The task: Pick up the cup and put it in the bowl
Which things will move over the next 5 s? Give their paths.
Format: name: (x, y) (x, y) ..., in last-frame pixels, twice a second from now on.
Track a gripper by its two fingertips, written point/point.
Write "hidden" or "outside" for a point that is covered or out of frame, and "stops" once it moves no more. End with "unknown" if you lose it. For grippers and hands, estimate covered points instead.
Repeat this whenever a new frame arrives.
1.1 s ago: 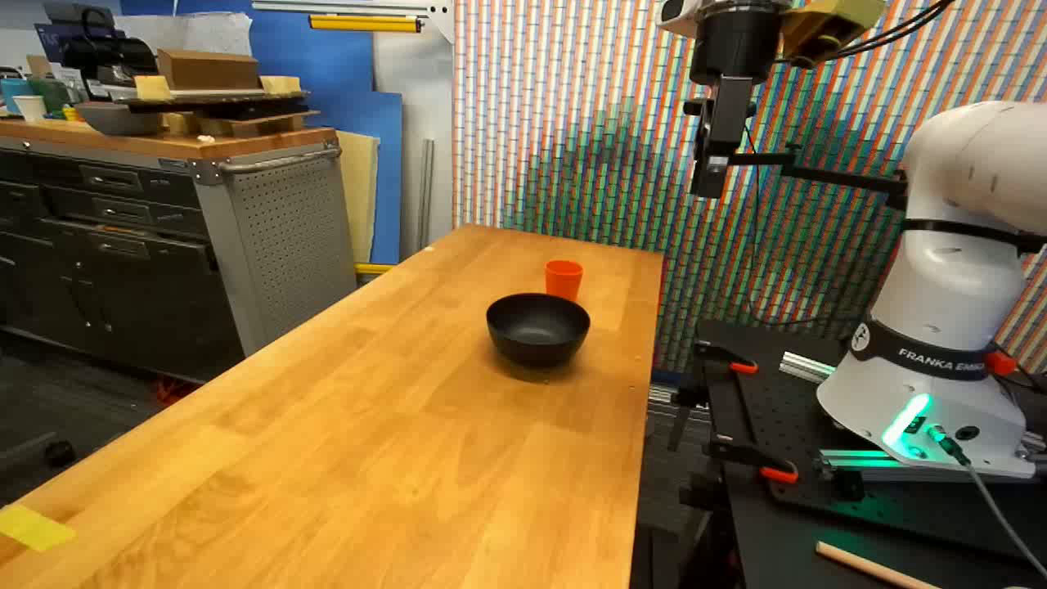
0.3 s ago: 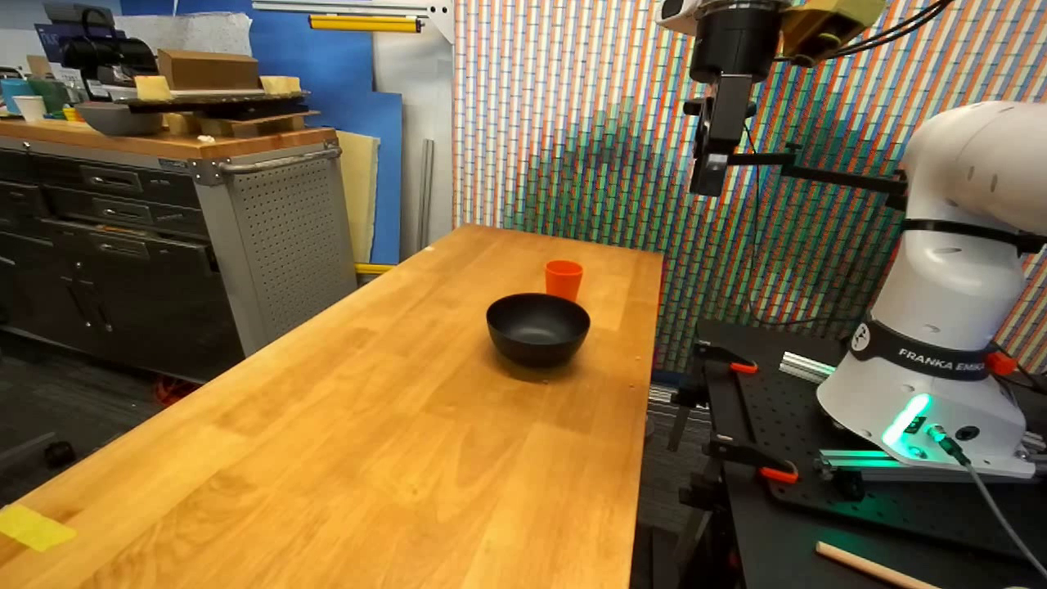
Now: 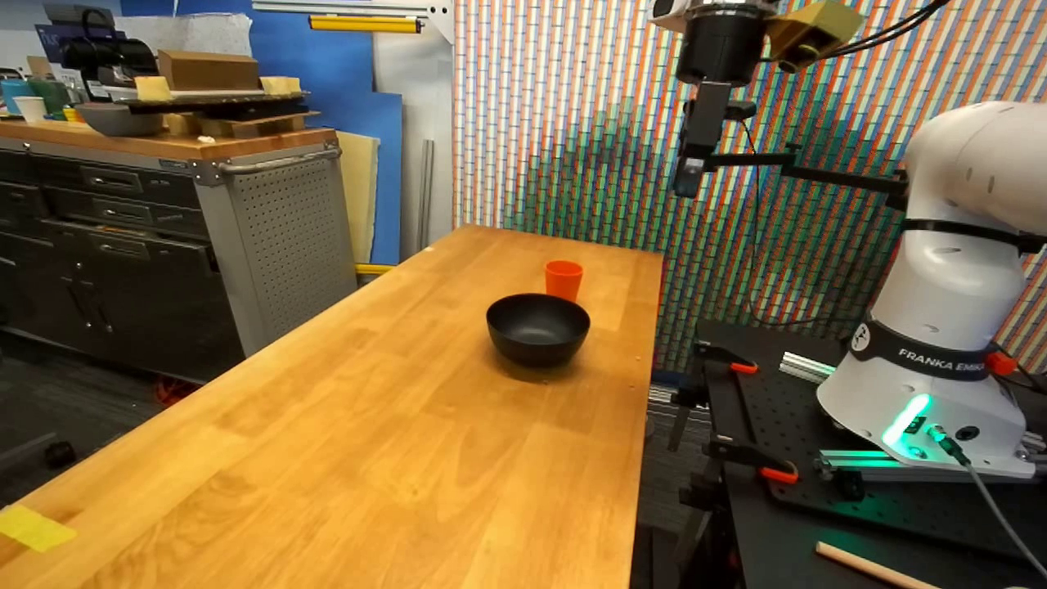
orange plastic cup: (563, 283) (563, 283) (563, 283) (563, 283) (562, 284) (559, 286) (550, 266) (539, 237) (537, 233) (553, 290) (551, 317)
gripper: (679, 190)/(683, 197) (608, 213)/(590, 229) (572, 238)/(547, 258) (550, 254)/(522, 274) (556, 284)/(528, 298) (547, 300)/(537, 303) (542, 296)/(539, 297) (526, 243)/(524, 244) (523, 219)/(521, 220) (541, 287)/(539, 288) (541, 331)/(539, 332)

